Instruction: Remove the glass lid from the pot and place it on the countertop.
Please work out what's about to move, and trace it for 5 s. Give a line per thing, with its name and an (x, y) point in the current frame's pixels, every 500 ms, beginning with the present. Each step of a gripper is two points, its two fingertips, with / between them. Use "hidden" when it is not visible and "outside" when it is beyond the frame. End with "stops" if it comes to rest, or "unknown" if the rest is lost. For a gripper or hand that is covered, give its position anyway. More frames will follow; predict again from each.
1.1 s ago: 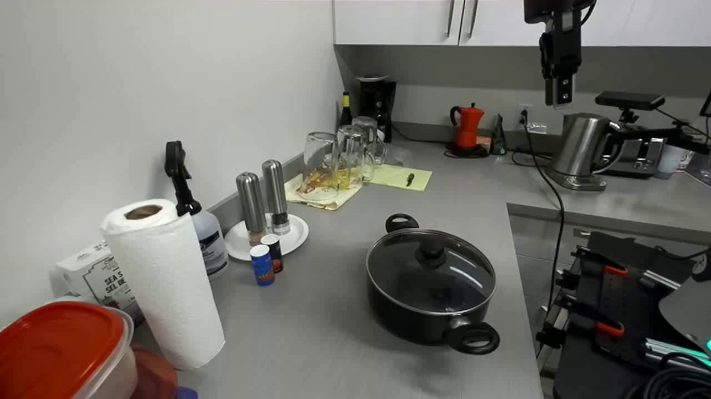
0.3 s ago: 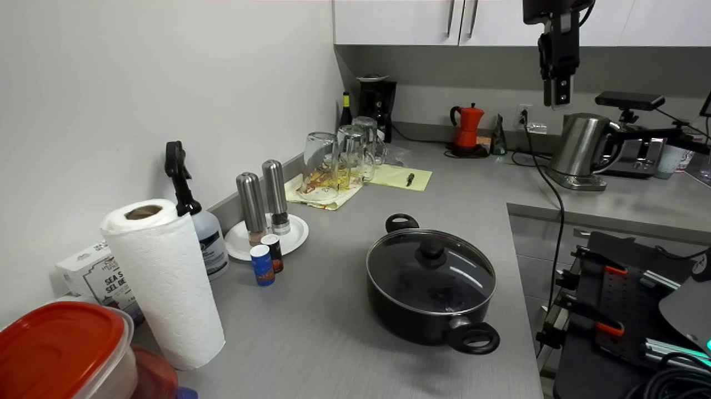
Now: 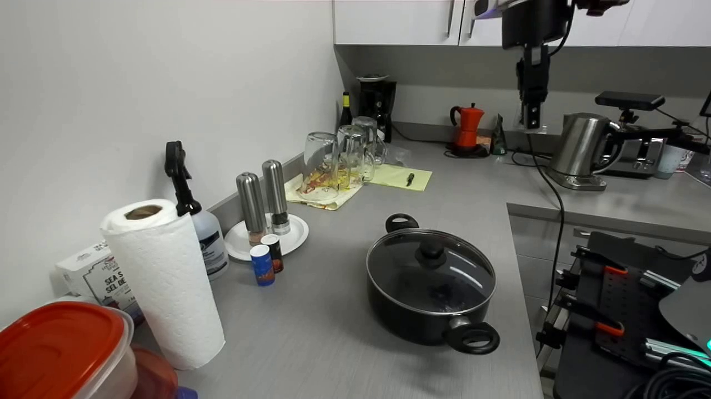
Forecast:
glass pot lid with black knob: (430, 269) (430, 269) (430, 269) (430, 269) (430, 269) (429, 267) (430, 252) (436, 211) (459, 182) (462, 201) (455, 232)
gripper: (527, 124)/(530, 133) (474, 169)/(471, 183) (445, 210)/(441, 229) (440, 230)/(440, 254) (436, 239)/(437, 261) (432, 244)/(433, 257) (430, 229)/(431, 242) (439, 186)/(438, 195) (466, 167)/(459, 172) (471, 189)/(461, 193) (465, 218)/(454, 222)

